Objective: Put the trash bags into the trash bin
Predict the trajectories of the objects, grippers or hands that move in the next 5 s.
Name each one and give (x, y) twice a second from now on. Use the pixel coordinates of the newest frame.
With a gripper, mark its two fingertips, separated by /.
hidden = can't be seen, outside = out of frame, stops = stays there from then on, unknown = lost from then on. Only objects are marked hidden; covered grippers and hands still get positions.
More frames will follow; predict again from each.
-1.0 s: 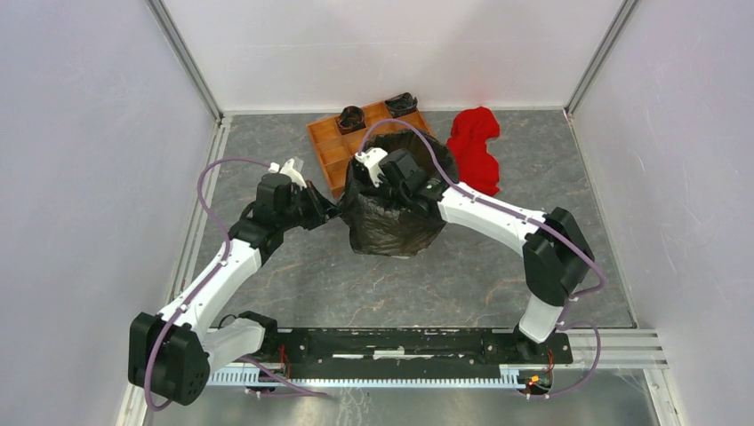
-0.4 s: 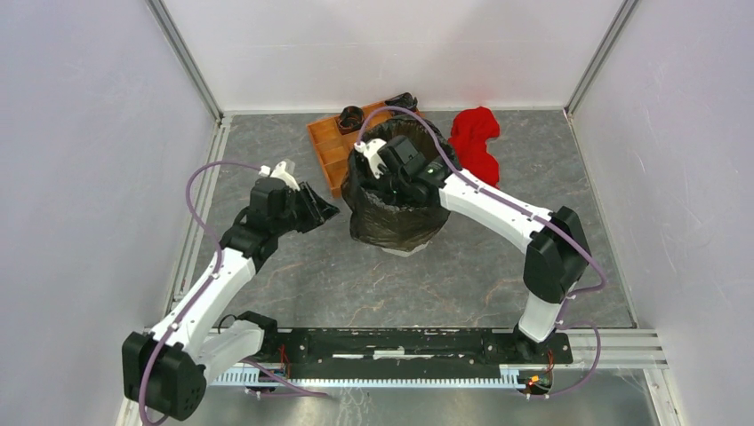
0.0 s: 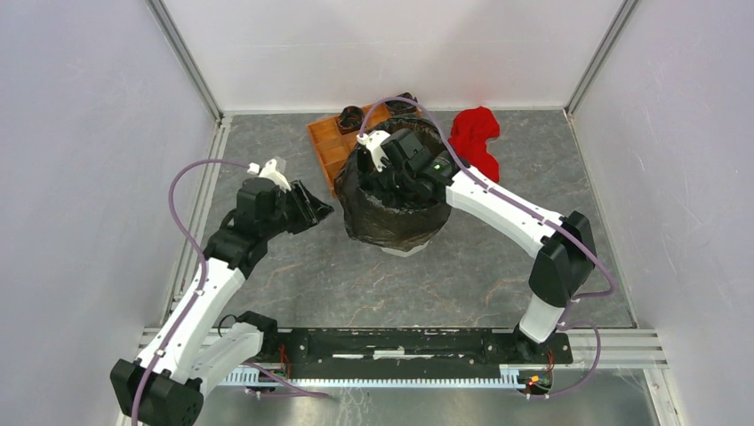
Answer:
bin lined with black trash bag: (395, 186) (396, 187) (400, 191) (402, 190) (402, 189) (404, 188) (404, 188) (405, 189) (405, 191) (408, 192) (408, 196)
robot's left gripper: (320, 213)/(331, 208) (322, 197)/(340, 190) (330, 210)/(346, 203) (315, 212)/(340, 203) (311, 213)/(336, 204) (321, 218)/(344, 209) (324, 219)/(346, 211) (324, 221)/(346, 213) (325, 221)/(347, 213) (330, 225)/(351, 216) (332, 224)/(353, 214)
robot's right gripper: (379, 204)/(398, 187) (383, 203)/(402, 186) (390, 178)/(418, 156) (440, 120)/(475, 109) (415, 132)/(433, 119) (406, 130)/(420, 123) (405, 125)/(414, 121) (404, 121)/(414, 122) (411, 124)/(413, 125) (415, 153)/(420, 154) (424, 187)/(434, 188)

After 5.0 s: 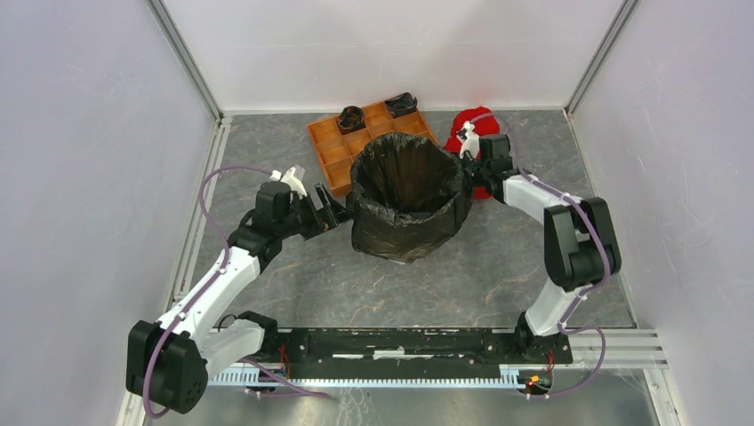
bin lined with black trash bag: (408, 197) (409, 197) (405, 198) (402, 202) (401, 202) (401, 202) (373, 233) (358, 250) stops
robot's left gripper: (331, 224)/(352, 215) (328, 224)/(350, 214) (337, 228)/(356, 218) (337, 233)/(354, 223) (311, 229)/(335, 218) (290, 211)/(316, 200) (263, 193)/(292, 183) (251, 188)/(281, 177) (228, 170)/(260, 159) (223, 167)/(254, 157) (221, 168)/(252, 158)
robot's right gripper: (428, 187)/(440, 187) (482, 159)/(507, 159) (448, 188)/(451, 188) (443, 213)/(451, 213) (467, 180)/(495, 178) (423, 167)/(442, 165) (399, 215)/(412, 210) (416, 230)/(438, 222) (492, 185)/(532, 174) (502, 174)/(545, 163) (505, 177)/(549, 165)

